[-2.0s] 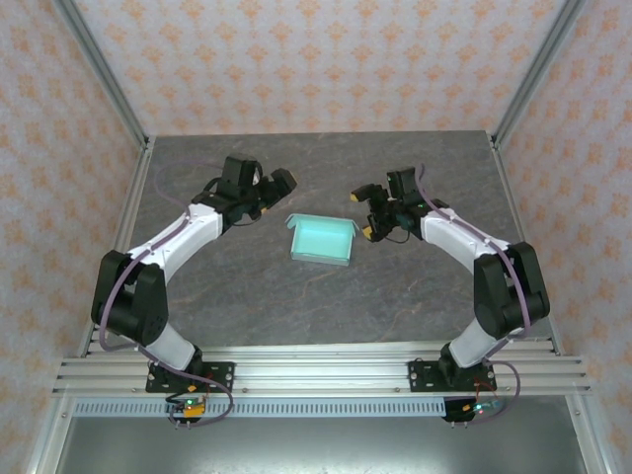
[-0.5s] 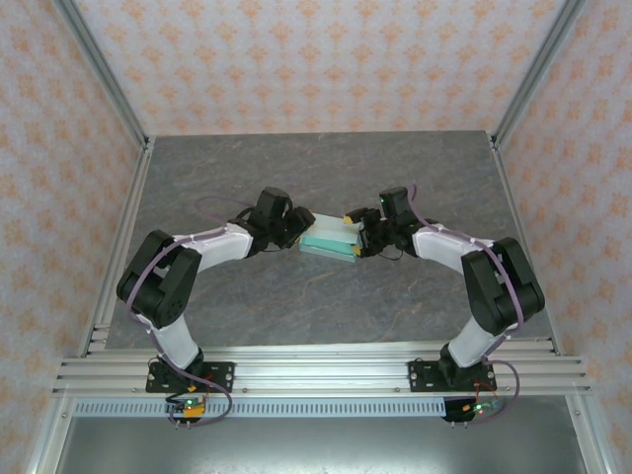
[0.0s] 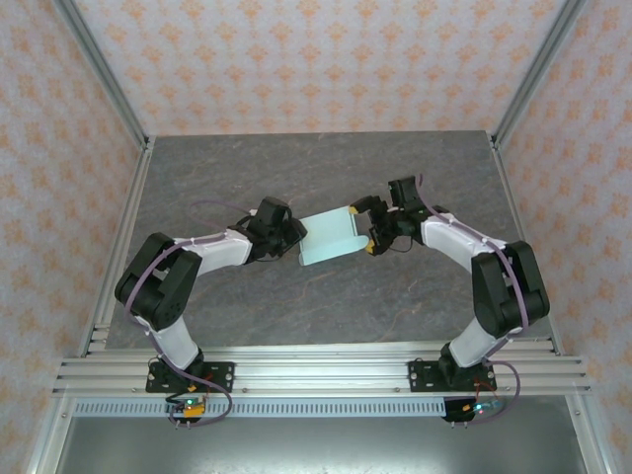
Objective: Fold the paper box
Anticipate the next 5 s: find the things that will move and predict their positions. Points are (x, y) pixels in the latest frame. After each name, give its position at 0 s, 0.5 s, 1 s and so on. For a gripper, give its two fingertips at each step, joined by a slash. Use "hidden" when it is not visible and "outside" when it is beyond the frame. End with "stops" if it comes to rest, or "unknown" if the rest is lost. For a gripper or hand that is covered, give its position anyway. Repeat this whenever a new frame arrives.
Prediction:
light teal paper box: (331, 236) (333, 237) (335, 236) (336, 234) (333, 231) (332, 233) (331, 235) (337, 235) (338, 236) (332, 242) (325, 250)
robot's left gripper: (291, 241)/(301, 232) (293, 236)/(306, 228) (303, 229)/(311, 224) (303, 228)/(309, 224) (301, 228)/(307, 225) (284, 231)/(299, 224) (304, 222)/(323, 245) (324, 227)/(332, 250) (330, 226)/(334, 241) (316, 247)/(318, 265) (314, 242)/(317, 264)
robot's right gripper: (352, 213)/(363, 242) (360, 225)/(380, 243) (352, 234)/(380, 245) (347, 234)/(371, 246) (341, 225)/(356, 237) (341, 223)/(348, 233) (344, 225)/(352, 238) (348, 223)/(355, 237) (367, 213)/(378, 234) (388, 199)/(400, 219) (383, 209)/(398, 223)

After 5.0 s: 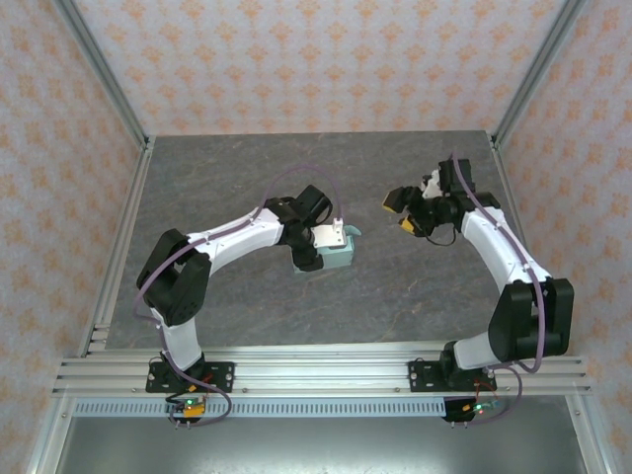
light teal paper box: (325, 250) (326, 250) (328, 249) (327, 252) (326, 250) (325, 244) (328, 240) (329, 238) stops
robot's left gripper: (314, 242)/(317, 263) (319, 241)/(321, 257) (319, 244)/(321, 260) (321, 245)/(323, 262) (321, 241)/(324, 258) (324, 233)/(331, 248) (327, 229)/(334, 245) (325, 229)/(333, 244) stops
robot's right gripper: (385, 206)/(399, 222) (376, 214)/(394, 229) (367, 224)/(387, 225) (352, 239)/(362, 225) (356, 228)/(356, 228) (356, 225)/(357, 225) (359, 222)/(359, 222) stops

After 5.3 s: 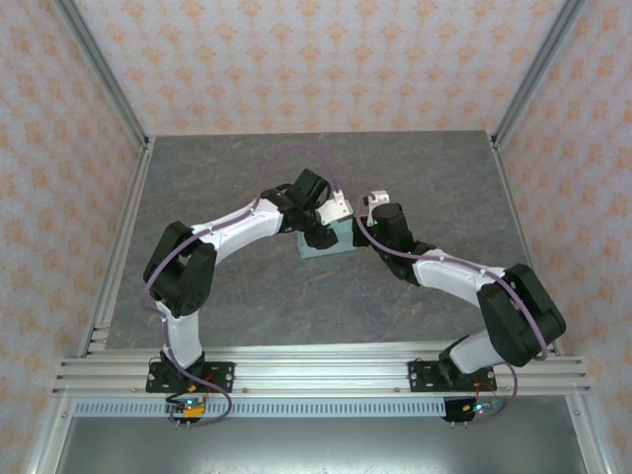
light teal paper box: (326, 234) (327, 239) (338, 239) (344, 239) (344, 238) (346, 238) (350, 237) (354, 236) (355, 235) (356, 234) (361, 240)
robot's left gripper: (325, 222)/(332, 238) (316, 203)/(335, 227) (295, 202)/(311, 213) (307, 222)/(316, 231) (315, 223)/(320, 229) (309, 212)/(317, 224) (315, 228)/(316, 228) (326, 226)/(326, 226) (334, 218)/(334, 218) (334, 222)/(334, 222) (337, 225)/(337, 225)
robot's right gripper: (356, 219)/(358, 219) (361, 224)/(363, 224) (371, 226)/(373, 226) (375, 226)/(377, 226) (375, 226)/(378, 226) (376, 227)/(379, 227) (377, 227)/(379, 227) (385, 227)/(387, 227) (389, 228)/(391, 228) (390, 228)/(392, 229) (383, 229)/(395, 233)

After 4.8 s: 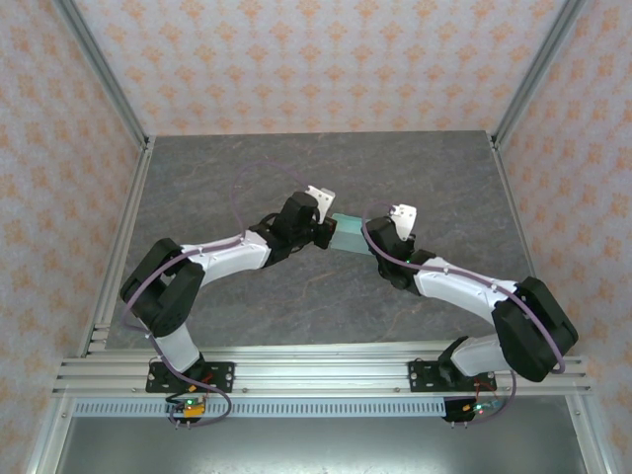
light teal paper box: (357, 236) (367, 246) (370, 248) (367, 243) (364, 240) (361, 237) stops
robot's left gripper: (334, 223)/(334, 223) (344, 231)/(344, 231) (342, 229)/(342, 229) (337, 226)/(337, 226) (329, 228)/(344, 235) (312, 197)/(336, 203) (323, 222)/(343, 229) stops
robot's right gripper: (390, 228)/(392, 229) (386, 233)/(409, 243) (405, 232)/(420, 263) (389, 227)/(384, 259) (385, 227)/(383, 243) (381, 223)/(380, 238) (379, 223)/(379, 238) (392, 202)/(395, 225) (388, 220)/(393, 242) (388, 213)/(394, 236) (385, 197)/(391, 232)

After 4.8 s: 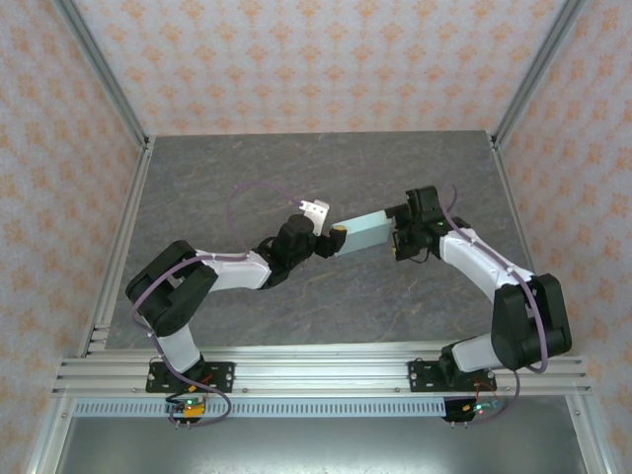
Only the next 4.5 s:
robot's left gripper: (321, 220)/(341, 229) (321, 219)/(341, 229) (295, 207)/(322, 217) (233, 202)/(270, 202) (195, 210)/(235, 212) (186, 232)/(222, 231) (192, 220)/(226, 218) stops
robot's right gripper: (388, 218)/(395, 246) (359, 212)/(368, 244) (355, 219)/(357, 236) (379, 225)/(384, 260) (428, 204)/(463, 220) (434, 228)/(469, 238) (429, 220)/(462, 228) stops

